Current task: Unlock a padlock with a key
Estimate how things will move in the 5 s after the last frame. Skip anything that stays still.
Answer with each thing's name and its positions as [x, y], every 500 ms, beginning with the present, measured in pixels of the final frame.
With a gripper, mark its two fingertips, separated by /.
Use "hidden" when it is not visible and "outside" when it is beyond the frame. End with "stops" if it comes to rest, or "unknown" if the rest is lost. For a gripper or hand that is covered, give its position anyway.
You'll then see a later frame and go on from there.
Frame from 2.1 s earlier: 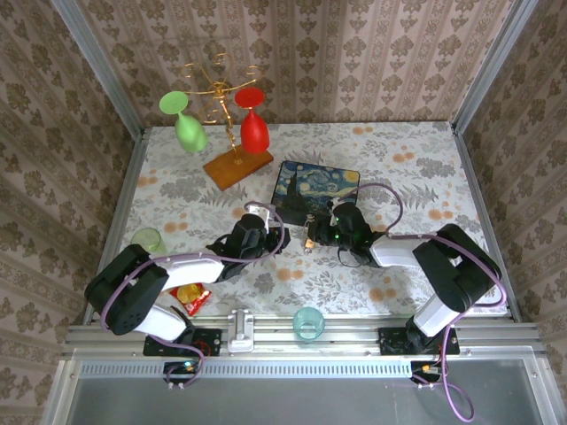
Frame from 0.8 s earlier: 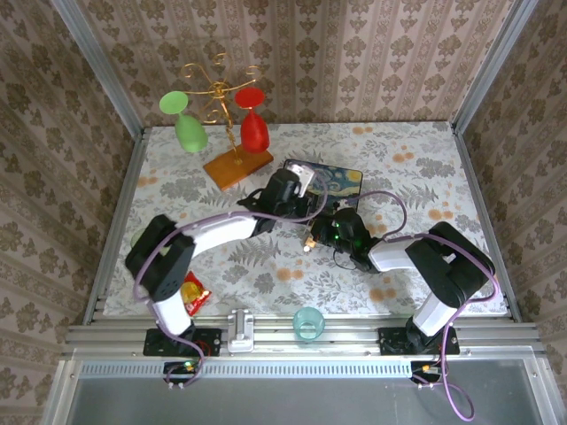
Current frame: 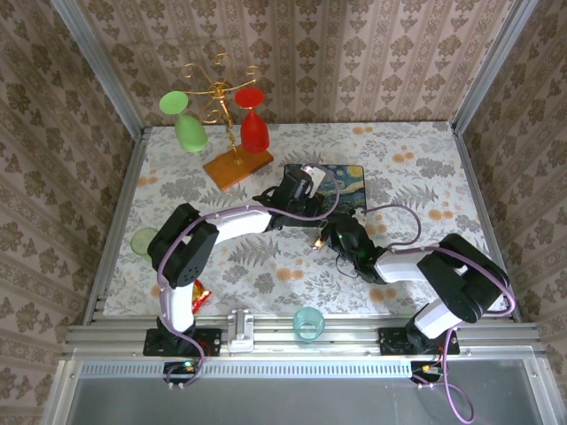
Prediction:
brass padlock: [322, 237] [325, 235] [328, 232] [329, 232] [329, 232] [329, 232] [327, 234] hidden hidden [330, 227] [329, 227]
small silver key: [315, 248] [318, 245] [321, 241] [322, 240] [322, 241] [322, 241] hidden hidden hidden [322, 235] [321, 236]
robot's left gripper: [317, 192]/[321, 194] [319, 195]/[322, 197] [319, 197]/[320, 198] [315, 196]/[317, 197] [313, 195]/[314, 195] [310, 196]/[311, 196] [310, 196]/[312, 196] [310, 196]/[311, 196] [311, 196]/[312, 196] [311, 196]/[312, 196] [299, 198]/[312, 203]
robot's right gripper: [328, 226]/[329, 226] [334, 227]/[335, 228] [339, 226]/[339, 226] [353, 224]/[353, 224] [360, 223]/[362, 227] [337, 226]/[345, 230] [321, 240]/[333, 241] [322, 241]/[335, 239] [330, 233]/[338, 233] [345, 226]/[349, 227] [336, 230]/[345, 232]

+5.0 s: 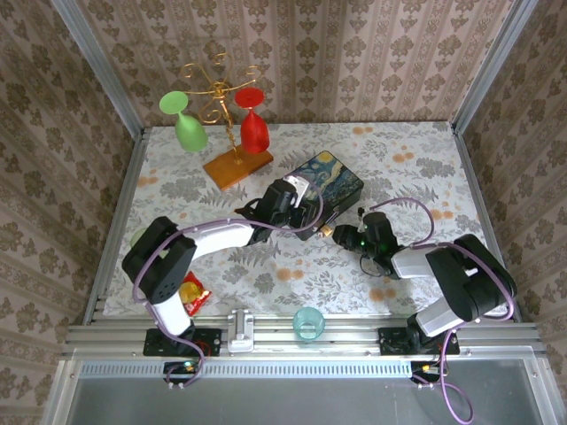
Starry Night tin box: [319, 194] [319, 194] [320, 192] [322, 191] [325, 190] [329, 189] stops
brass padlock: [329, 227] [328, 225] [329, 223] [330, 224] [332, 222] [336, 220] [342, 216] [347, 230] [352, 249] [355, 256] [356, 257]
small silver key: [321, 236] [320, 234] [321, 233] [321, 235] [324, 233] [326, 229] [332, 224] [337, 238] [342, 257] [350, 266] [355, 269]
robot's left gripper: [299, 198]/[312, 203] [274, 199]/[292, 202] [275, 193]/[293, 193] [275, 188]/[293, 187] [279, 182]/[297, 183] [286, 178]/[299, 179] [286, 177]/[299, 179] [286, 176]/[299, 178] [286, 174]/[299, 177] [282, 173]/[296, 177] [275, 188]/[295, 195]
robot's right gripper: [336, 230]/[345, 232] [322, 226]/[332, 228] [324, 226]/[327, 226] [327, 229]/[329, 230] [328, 228]/[330, 229] [330, 225]/[331, 226] [341, 216]/[342, 218] [348, 221]/[350, 223] [345, 246]/[347, 247] [354, 259]/[360, 262] [366, 240]/[378, 244]

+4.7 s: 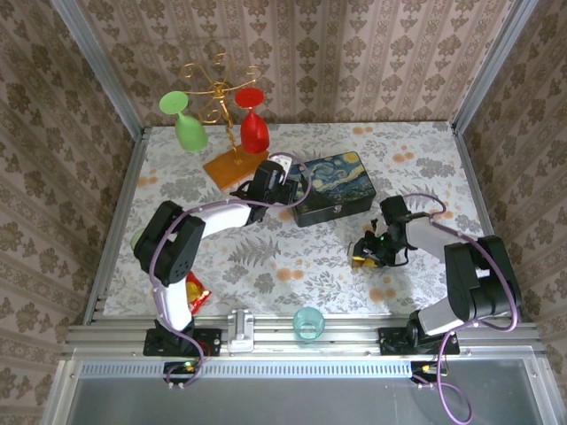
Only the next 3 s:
robot's left gripper: [279, 175]/[293, 179] [280, 201]/[308, 215] [270, 207]/[298, 215] [259, 213]/[288, 219] [187, 200]/[220, 198] [166, 207]/[198, 205] [166, 202]/[197, 199]
robot's right gripper: [357, 257]/[365, 261] [378, 208]/[392, 213] [378, 184]/[388, 189] [389, 195]/[415, 206] [395, 211]/[427, 216] [393, 197]/[424, 202] [383, 195]/[414, 198]

